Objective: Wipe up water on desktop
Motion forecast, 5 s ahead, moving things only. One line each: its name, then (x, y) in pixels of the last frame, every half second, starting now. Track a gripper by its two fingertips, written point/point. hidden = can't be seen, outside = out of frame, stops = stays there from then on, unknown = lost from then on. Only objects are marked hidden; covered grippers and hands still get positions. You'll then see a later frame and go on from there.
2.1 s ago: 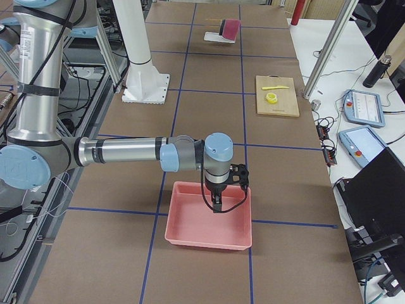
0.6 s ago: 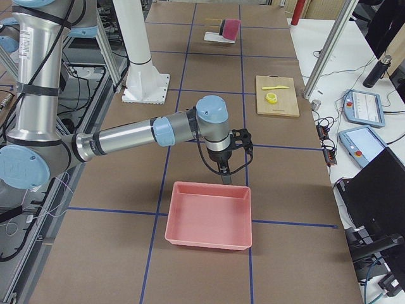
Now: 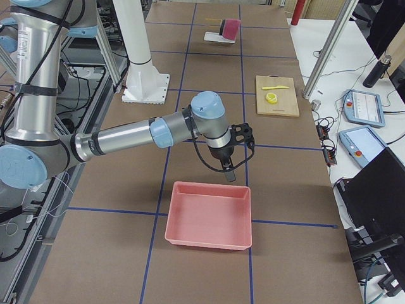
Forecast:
pink cloth: (230, 29) (230, 29) (230, 29) (230, 29) (230, 29) (230, 28) (233, 25) (240, 19) (242, 29) (244, 39) (245, 47)
robot's left gripper: outside outside/(236, 1) (236, 12)/(235, 17) (234, 21)/(233, 24) (234, 25)/(233, 25) (233, 25)/(233, 25) (236, 19)/(236, 19) (242, 13)/(242, 13) (246, 16)/(246, 16) (247, 30)/(247, 30) (247, 46)/(247, 46)
robot's right gripper: (227, 160)/(233, 180) (229, 159)/(233, 179) (229, 159)/(232, 179) (228, 160)/(231, 180) (228, 160)/(231, 180) (228, 160)/(231, 180) (228, 159)/(232, 179) (230, 153)/(234, 172) (233, 134)/(238, 151) (238, 113)/(244, 128) (236, 95)/(243, 107)

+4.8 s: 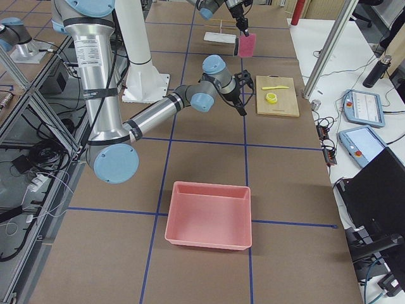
pink cloth: (246, 45) (245, 51) (245, 56) (242, 61) (237, 66) (233, 69) (232, 70) (227, 80) (223, 88) (229, 89) (235, 90)
robot's left gripper: (247, 39)/(247, 39) (246, 51)/(247, 51) (247, 49)/(248, 49) (243, 53)/(243, 52) (236, 58)/(236, 58) (234, 59)/(234, 59) (234, 60)/(234, 59) (234, 60)/(234, 59) (233, 58)/(236, 55) (238, 50)/(241, 50) (246, 27)/(245, 32)
robot's right gripper: (239, 102)/(245, 115) (229, 86)/(236, 96) (219, 83)/(227, 90) (220, 84)/(227, 88) (220, 81)/(227, 86) (223, 82)/(227, 85) (226, 83)/(227, 84) (227, 83)/(227, 83) (229, 81)/(229, 82) (235, 78)/(235, 78) (244, 79)/(244, 79)

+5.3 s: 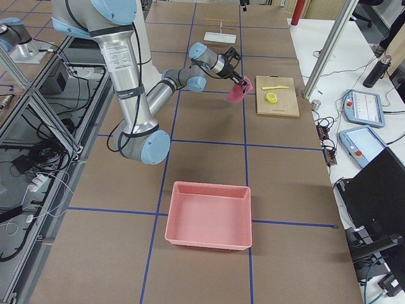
pink cloth: (239, 91) (235, 104) (226, 116) (222, 116) (224, 102) (226, 88) (218, 103) (209, 119) (203, 130) (202, 128) (208, 109)
robot's left gripper: (248, 10)/(245, 15) outside outside outside stops
robot's right gripper: (246, 84)/(246, 84) (241, 100)/(241, 100) (225, 115)/(225, 115) (214, 118)/(214, 118) (219, 101)/(219, 101) (225, 77)/(225, 77) (215, 91)/(215, 92) (201, 112)/(201, 113) (193, 134)/(193, 134) (201, 121)/(201, 121) (210, 97)/(210, 97)

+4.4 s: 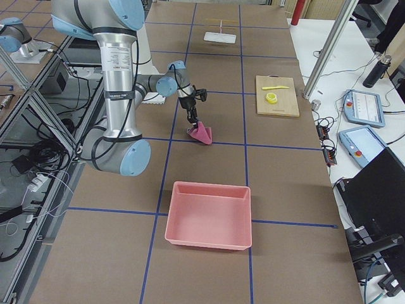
pink cloth: (201, 134) (207, 114) (213, 95) (213, 92) (206, 107) (204, 110) (204, 109) (203, 109) (208, 97) (216, 81) (218, 98)
robot's right gripper: (197, 128)/(197, 128) (208, 103)/(208, 103) (214, 82)/(214, 82) (213, 82)/(213, 82) (202, 102)/(202, 103) (188, 122)/(188, 123) (186, 126)/(186, 126) (199, 105)/(199, 105) (211, 91)/(211, 91) (216, 74)/(216, 74) (222, 82)/(222, 82)

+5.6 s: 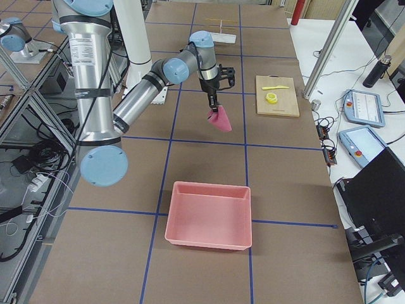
pink cloth: (220, 119) (204, 162) (189, 203) (189, 211) (190, 219) (190, 223) stops
robot's right gripper: (216, 111)/(216, 112) (196, 157)/(196, 158) (183, 194)/(183, 195) (182, 198)/(182, 199) (188, 186)/(187, 201) (194, 194)/(194, 217) (211, 201)/(214, 224) (209, 194)/(211, 216) (210, 188)/(211, 210) (211, 188)/(211, 210) (212, 192)/(213, 214)

